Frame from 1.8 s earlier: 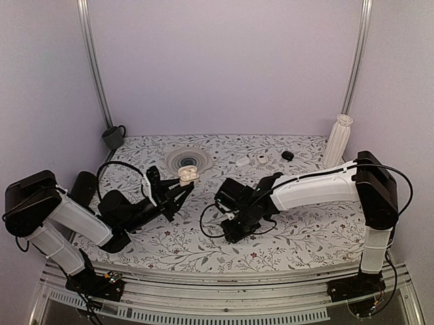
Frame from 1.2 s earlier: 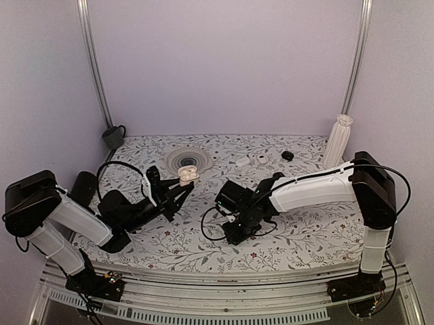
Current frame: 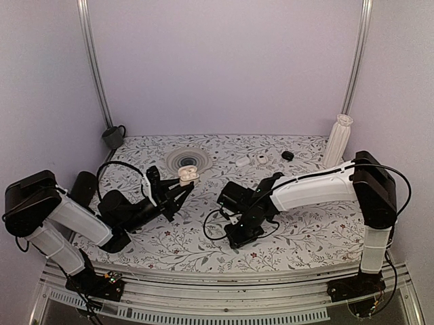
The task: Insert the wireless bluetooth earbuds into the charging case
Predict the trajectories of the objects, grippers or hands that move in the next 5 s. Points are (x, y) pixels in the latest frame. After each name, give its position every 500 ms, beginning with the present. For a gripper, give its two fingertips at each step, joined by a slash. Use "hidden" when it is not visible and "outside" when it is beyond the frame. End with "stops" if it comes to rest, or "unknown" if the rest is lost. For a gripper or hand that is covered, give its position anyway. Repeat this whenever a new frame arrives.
robot's right gripper: (231, 247)/(237, 244) (231, 250)/(236, 247) (228, 244)/(235, 242) (225, 238)/(233, 235) (228, 241)/(237, 238) (227, 245)/(236, 241) (228, 245)/(236, 241) (228, 247)/(235, 242) (229, 246)/(234, 243) (226, 245)/(231, 242) (225, 229)/(230, 227)

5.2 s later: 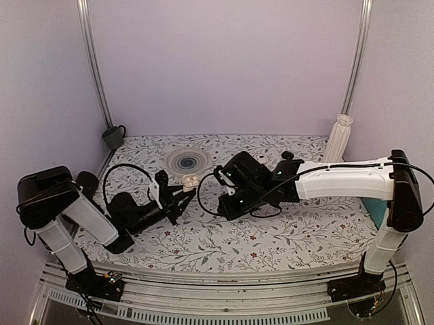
white earbud charging case: (191, 183) (198, 176) (203, 174) (207, 170) (207, 163) (207, 158) stops
robot's left gripper: (191, 187)/(194, 191) (199, 181)/(202, 185) (204, 178)/(207, 182) (210, 174)/(213, 178) (210, 165)/(214, 169) (213, 163)/(216, 168) (212, 159)/(215, 164) (210, 157)/(214, 162) (208, 157)/(212, 162) (207, 158)/(211, 162) (207, 161)/(211, 166)
robot's right gripper: (219, 211)/(225, 209) (212, 180)/(218, 179) (205, 160)/(211, 159) (207, 152)/(212, 151) (208, 154)/(213, 152) (207, 151)/(213, 149) (205, 150)/(211, 148) (204, 150)/(211, 149) (200, 150)/(209, 148) (202, 148)/(212, 147) (211, 147)/(219, 146)

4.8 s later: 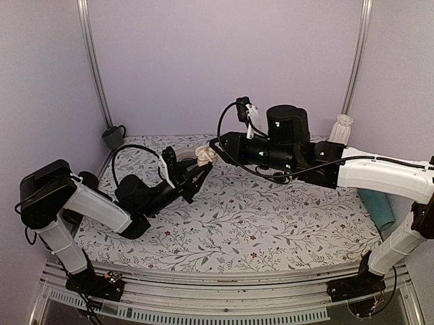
white earbud charging case: (205, 155) (204, 156) (205, 162) (208, 167) (210, 170) (210, 171) (209, 171) (208, 167) (207, 164) (207, 158) (210, 158)
robot's left gripper: (207, 160)/(211, 165) (206, 162)/(209, 167) (208, 166)/(211, 171) (209, 169)/(213, 174) (212, 173)/(215, 178) (212, 175)/(216, 180) (211, 174)/(215, 179) (210, 170)/(214, 175) (209, 168)/(213, 172) (209, 163)/(213, 167) (211, 162)/(216, 166)
robot's right gripper: (211, 143)/(219, 143) (204, 142)/(211, 141) (206, 162)/(213, 161) (205, 168)/(212, 166) (205, 170)/(210, 170) (204, 173)/(210, 172) (204, 171)/(209, 171) (205, 165)/(210, 165) (207, 160)/(212, 161) (213, 150)/(217, 151) (213, 145)/(218, 146)

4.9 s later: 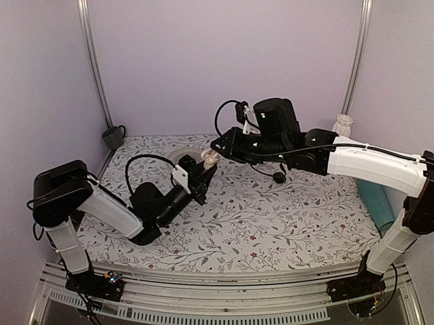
robot's right gripper: (213, 145)/(218, 146) (212, 144)/(216, 146) (207, 148)/(212, 149) (204, 149)/(209, 150) (204, 149)/(209, 150) (201, 150)/(209, 151) (200, 149)/(209, 151) (200, 151)/(210, 152) (204, 151)/(215, 152) (206, 150)/(217, 151) (210, 150)/(219, 151)

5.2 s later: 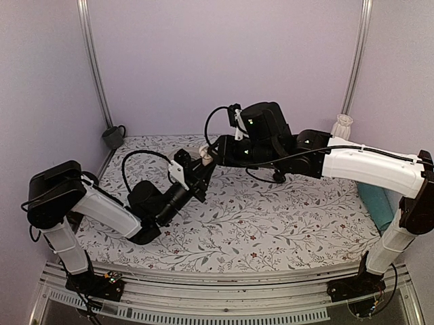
robot's right gripper: (209, 150)/(219, 151) (208, 151)/(225, 152) (199, 145)/(223, 146) (200, 155)/(225, 154) (201, 155)/(224, 154) (202, 156)/(225, 155) (205, 157)/(227, 157) (206, 158)/(229, 158) (207, 158)/(230, 158) (208, 159)/(231, 158) (211, 158)/(234, 158)

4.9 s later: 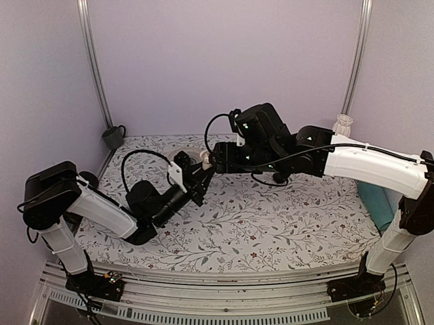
robot's right gripper: (211, 158)/(233, 158) (215, 159)/(238, 159) (207, 156)/(233, 155) (202, 163)/(228, 160) (205, 159)/(230, 159) (206, 161)/(230, 160) (210, 164)/(234, 163) (215, 160)/(238, 161) (213, 149)/(235, 156) (205, 150)/(228, 156) (204, 155)/(226, 160)

